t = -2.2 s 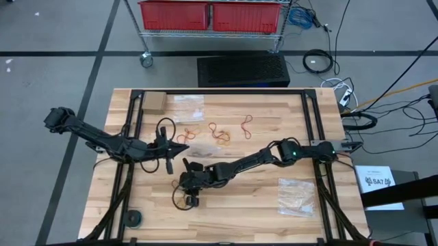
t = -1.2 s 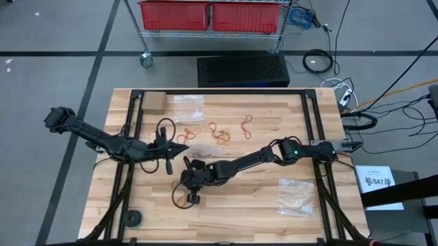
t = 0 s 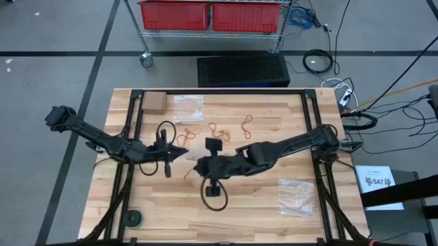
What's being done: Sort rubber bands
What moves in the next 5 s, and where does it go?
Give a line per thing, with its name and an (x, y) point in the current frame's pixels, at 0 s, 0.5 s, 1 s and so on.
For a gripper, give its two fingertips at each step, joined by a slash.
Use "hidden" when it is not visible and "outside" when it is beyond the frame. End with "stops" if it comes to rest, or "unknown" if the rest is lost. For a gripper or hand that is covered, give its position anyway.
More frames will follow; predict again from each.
dark rubber band: (189, 176) (197, 163) (198, 155) (200, 153) (200, 154) (200, 155) (197, 159) hidden hidden hidden hidden
robot's right gripper: (195, 167)/(195, 167) (198, 152)/(198, 152) (199, 147)/(199, 147) (201, 143)/(201, 143) (203, 144)/(203, 144) (202, 146)/(202, 146) (201, 154)/(201, 154) (201, 159)/(201, 159) (200, 160)/(200, 159) (198, 163)/(199, 155) (199, 156)/(201, 148)

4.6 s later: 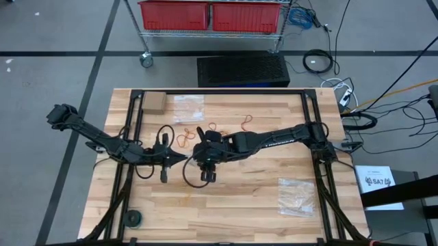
robot's right gripper: (198, 163)/(199, 154) (199, 156)/(202, 147) (201, 152)/(205, 143) (220, 148)/(223, 139) (226, 155)/(226, 146) (224, 161)/(224, 156) (217, 163)/(217, 163) (208, 162)/(208, 162) (203, 157)/(203, 157) (214, 161)/(215, 158) (209, 162)/(209, 162)

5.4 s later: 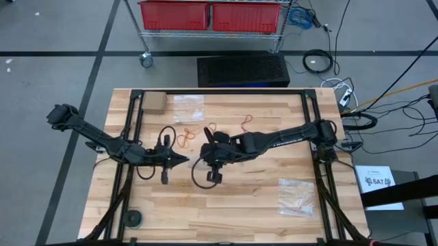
dark rubber band: hidden hidden hidden (203, 162) (202, 162) (204, 157) (208, 157) (216, 166) (216, 167) (213, 167) (211, 166)
clear zip bag with dark bands: (202, 163) (202, 163) (202, 163) (202, 162) (203, 161) (206, 156) (212, 162) (220, 175) (218, 177) (216, 175) (219, 174)
robot's left gripper: (189, 159)/(189, 159) (190, 159)/(190, 159) (191, 159)/(191, 159) (191, 159)/(191, 159) (191, 157)/(191, 157) (201, 152)/(201, 152) (211, 179)/(211, 179) (220, 184)/(219, 190) (210, 165)/(210, 165) (203, 164)/(203, 164) (205, 153)/(205, 153)
robot's right gripper: (204, 160)/(204, 160) (197, 162)/(197, 161) (197, 165)/(198, 158) (211, 155)/(213, 147) (239, 154)/(239, 154) (242, 155)/(242, 155) (242, 161)/(242, 161) (240, 170)/(241, 166) (240, 175)/(241, 172) (237, 168)/(237, 168) (229, 159)/(229, 159)

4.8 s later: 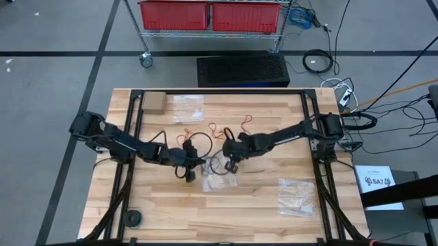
dark rubber band: (211, 166) (211, 167) (211, 174) (210, 183) (211, 184) (211, 184) (215, 188) (214, 181) (214, 177) stops
clear zip bag with dark bands: (219, 174) (220, 174) (220, 179) (221, 186) (222, 188) (222, 188) (227, 187) (224, 181) (224, 176) stops
robot's left gripper: (205, 160)/(205, 160) (204, 158)/(204, 158) (203, 174)/(203, 174) (202, 180)/(202, 180) (204, 179)/(204, 179) (207, 176)/(207, 176) (209, 162)/(209, 162) (208, 161)/(208, 162) (210, 164)/(210, 169) (210, 162)/(210, 166) (210, 163)/(210, 163)
robot's right gripper: (230, 155)/(230, 155) (234, 186)/(234, 186) (241, 179)/(241, 179) (236, 169)/(236, 169) (229, 175)/(232, 168) (228, 175)/(232, 170) (228, 169)/(229, 168) (221, 163)/(221, 163) (219, 164)/(219, 164) stops

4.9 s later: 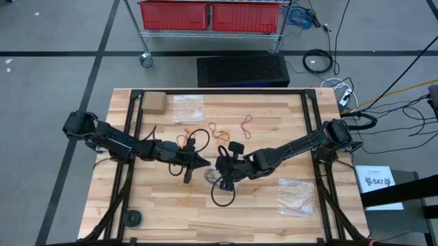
robot's right gripper: (218, 164)/(218, 164) (215, 165)/(217, 159) (213, 165)/(214, 158) (212, 162)/(213, 158) (215, 160)/(215, 160) (224, 164)/(224, 163) (233, 167)/(233, 167) (239, 167)/(239, 166) (243, 169)/(243, 168) (243, 169)/(244, 167) (232, 165)/(232, 162)

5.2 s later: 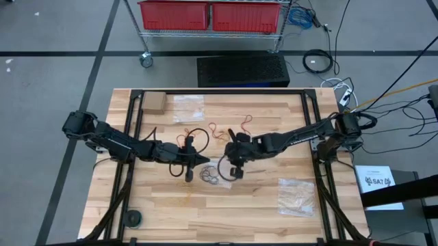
dark rubber band: (209, 175) (209, 176) (213, 168) (242, 141) hidden hidden (272, 109) (273, 109) stops
clear zip bag with dark bands: (218, 174) (217, 174) (218, 165) (241, 138) (267, 109) (270, 112) (273, 114) (274, 114) (274, 114) stops
robot's left gripper: (209, 161)/(209, 161) (209, 161)/(209, 161) (209, 156)/(209, 159) (206, 148)/(207, 154) (202, 146)/(203, 151) (201, 145)/(203, 151) (200, 145)/(202, 150) (198, 144)/(200, 149) stops
robot's right gripper: (227, 160)/(228, 157) (222, 167)/(223, 160) (221, 158)/(221, 158) (241, 130)/(241, 130) (260, 106)/(260, 106) (282, 102)/(282, 102) (280, 106)/(282, 106) (277, 99)/(286, 97) (274, 114)/(274, 114) (284, 112)/(284, 112) (280, 123)/(280, 123)

